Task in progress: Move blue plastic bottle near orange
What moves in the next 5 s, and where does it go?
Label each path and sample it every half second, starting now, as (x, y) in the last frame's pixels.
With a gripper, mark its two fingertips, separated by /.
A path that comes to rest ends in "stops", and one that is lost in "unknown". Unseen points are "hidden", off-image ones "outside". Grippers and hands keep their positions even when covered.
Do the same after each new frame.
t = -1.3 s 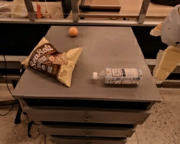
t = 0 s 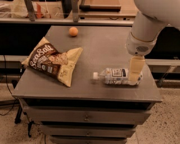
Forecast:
plastic bottle with blue label: (119, 76) (119, 76) (118, 75) (117, 72) (118, 70) (124, 56) (125, 49) (122, 43) (113, 32) (104, 22) (99, 14)
robot gripper with yellow fingers: (132, 84)/(129, 48) (129, 86)/(127, 56) (127, 85)/(126, 63) (126, 82)/(125, 67) (127, 78)/(126, 66) (132, 65)/(132, 51) (132, 59)/(133, 45) (129, 52)/(129, 39) (119, 40)/(119, 28) (110, 30)/(110, 18) (104, 23)/(105, 12)

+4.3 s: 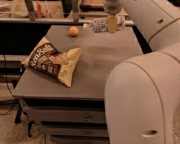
plastic bottle with blue label: (105, 24) (100, 16) (98, 16) (98, 19) (97, 23) (95, 28) (92, 31) (90, 34) stops
small orange: (73, 32) (73, 32) (73, 32) (73, 32) (73, 32) (73, 32) (73, 32) (73, 32) (73, 32) (72, 32) (69, 32)
robot gripper with yellow fingers: (112, 32)/(111, 21) (106, 25)/(107, 14) (104, 25)/(105, 14) (103, 28)/(104, 17) (102, 31)/(103, 21) (100, 36)/(101, 25) (97, 39)/(98, 29) (95, 41)/(97, 31) (95, 42)/(96, 32) (93, 44)/(95, 30) (93, 46)/(95, 27)

